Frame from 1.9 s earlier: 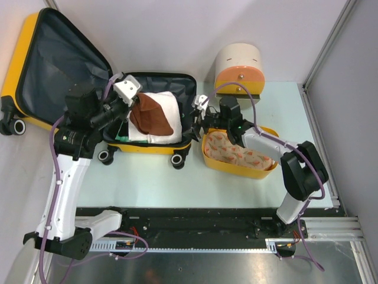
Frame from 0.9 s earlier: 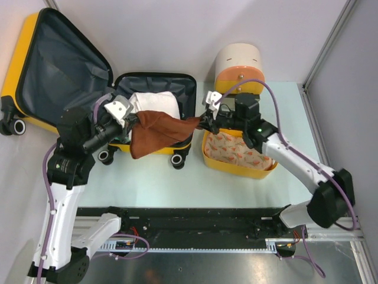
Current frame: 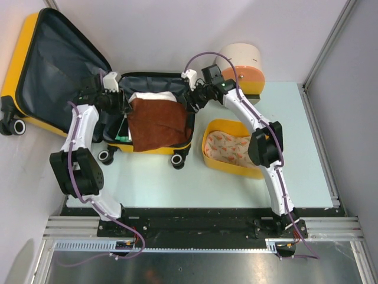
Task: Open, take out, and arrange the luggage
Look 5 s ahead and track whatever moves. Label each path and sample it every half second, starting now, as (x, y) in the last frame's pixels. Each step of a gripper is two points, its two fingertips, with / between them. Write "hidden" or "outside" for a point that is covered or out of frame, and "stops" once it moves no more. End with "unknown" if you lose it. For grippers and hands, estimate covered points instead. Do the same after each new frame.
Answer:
robot's left gripper: (125, 110)/(132, 110) (118, 107)/(129, 108) (122, 114)/(132, 113) (128, 112)/(130, 112) (131, 106)/(131, 106) (133, 96)/(133, 96) (131, 93)/(131, 93) (130, 92)/(130, 92) (132, 108)/(132, 108) (138, 142)/(138, 142) (127, 142)/(139, 136)
robot's right gripper: (186, 112)/(192, 104) (183, 120)/(188, 110) (169, 133)/(173, 121) (170, 132)/(174, 121) (166, 130)/(171, 115) (159, 129)/(165, 112) (166, 120)/(171, 109) (172, 125)/(176, 116) (181, 115)/(181, 115) (184, 127)/(184, 127) (185, 131)/(185, 131)

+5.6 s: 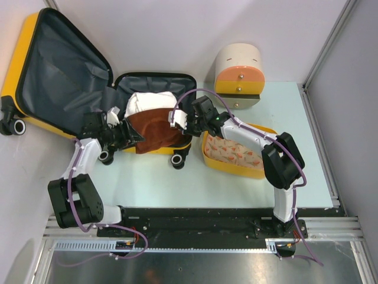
brown towel: (157, 130) (152, 130) (147, 129) (145, 129) (145, 129) (145, 129) (149, 126) (183, 121) (225, 141) (238, 150) (238, 151)
robot's left gripper: (137, 144)/(144, 139) (131, 136)/(131, 136) (112, 133)/(112, 133) (111, 137)/(111, 137) (111, 137)/(111, 137) (112, 137)/(112, 137) (119, 126)/(119, 126) (149, 115)/(149, 115) (205, 137)/(205, 137) (210, 144)/(213, 146) (157, 99)/(172, 106)
robot's right gripper: (185, 131)/(185, 131) (182, 137)/(184, 127) (180, 114)/(189, 106) (172, 126)/(179, 124) (169, 126)/(177, 125) (171, 128)/(172, 128) (174, 119)/(174, 119) (199, 111)/(199, 111) (260, 135)/(260, 135) (262, 147)/(268, 146) (239, 131)/(254, 125)

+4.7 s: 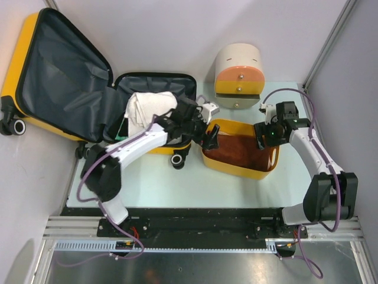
robot's left gripper: (206, 135)/(218, 145) (133, 103)/(149, 104) (126, 123)/(141, 119) (133, 124)/(144, 121) (144, 124)/(156, 123) (120, 131)/(133, 126) (124, 140)/(131, 136) (129, 140)/(134, 136) (134, 136)/(135, 135) (147, 125)/(147, 125) (136, 116)/(147, 112)
robot's right gripper: (257, 147)/(271, 143) (221, 127)/(235, 119) (178, 114)/(185, 109) (166, 124)/(169, 122) (160, 124)/(164, 121) (148, 133)/(159, 124) (144, 137)/(154, 128) (143, 138)/(154, 128) (143, 138)/(154, 128) (142, 140)/(154, 129) (155, 125)/(155, 125)

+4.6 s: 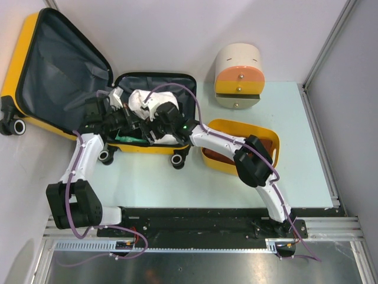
white towel: (157, 116) (158, 115) (165, 114) (197, 117) (218, 120) (214, 114) (213, 108) (218, 106) (232, 104) (236, 123) (236, 141)
robot's left gripper: (147, 122)/(147, 122) (129, 110)/(141, 106) (124, 107)/(137, 106) (121, 99)/(134, 100) (147, 102)/(159, 105) (186, 118)/(195, 130) (198, 117)/(210, 131) (200, 116)/(206, 121) (216, 105)/(216, 105) (217, 144)/(218, 144) (216, 142)/(217, 158)
robot's right gripper: (144, 137)/(154, 127) (155, 125)/(156, 125) (159, 121)/(159, 121) (193, 97)/(193, 96) (226, 95)/(226, 95) (226, 90)/(226, 89) (226, 91)/(226, 90) (227, 92)/(227, 91) (250, 94)/(250, 93) (248, 144)/(248, 143) (253, 160)/(252, 144)

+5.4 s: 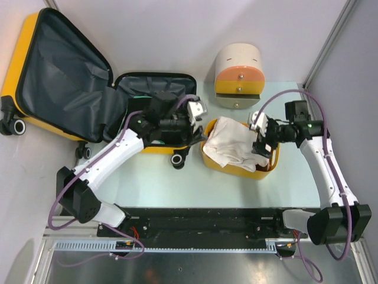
black folded cloth: (153, 121) (153, 121) (153, 121) (153, 121) (151, 120) (144, 120) (144, 119) (145, 119) (145, 119) (146, 117) (147, 114)
robot's left gripper: (202, 121)/(207, 137) (143, 101)/(158, 105) (123, 121)/(139, 119) (131, 123)/(135, 123) (126, 114)/(126, 114) (117, 115)/(117, 115) (118, 116)/(118, 116) (122, 117)/(122, 117) (113, 122)/(126, 118) (120, 126)/(127, 123) (128, 113)/(128, 113)
robot's right gripper: (252, 152)/(256, 132) (230, 158)/(236, 146) (222, 133)/(233, 118) (186, 116)/(199, 108) (175, 116)/(187, 109) (169, 120)/(181, 115) (162, 119)/(174, 116) (161, 128)/(172, 127) (169, 123)/(169, 123) (169, 123)/(169, 123) (166, 113)/(166, 113)

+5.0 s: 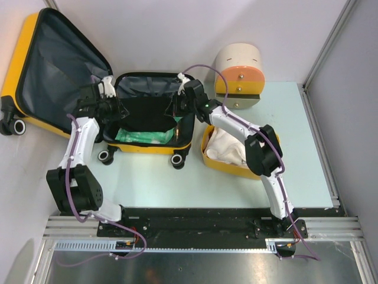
black folded cloth: (147, 114) (187, 118) (234, 129) (241, 136) (240, 142) (237, 144) (237, 145) (237, 147) (237, 148) (237, 145) (237, 145)
robot's left gripper: (128, 113)/(128, 113) (157, 99)/(157, 99) (219, 126)/(219, 126) (220, 140)/(220, 140) (218, 146)/(218, 146) (199, 135)/(208, 145) (214, 128)/(215, 147) (223, 135)/(222, 153) (223, 134)/(224, 151) (166, 93)/(178, 103) (157, 114)/(172, 121)
robot's right gripper: (166, 113)/(166, 113) (189, 94)/(189, 94) (256, 122)/(256, 122) (264, 148)/(264, 148) (267, 149)/(267, 149) (256, 148)/(274, 142) (246, 151)/(253, 132) (248, 164)/(250, 146) (249, 161)/(250, 145) (240, 124)/(252, 108) (230, 117)/(244, 105)

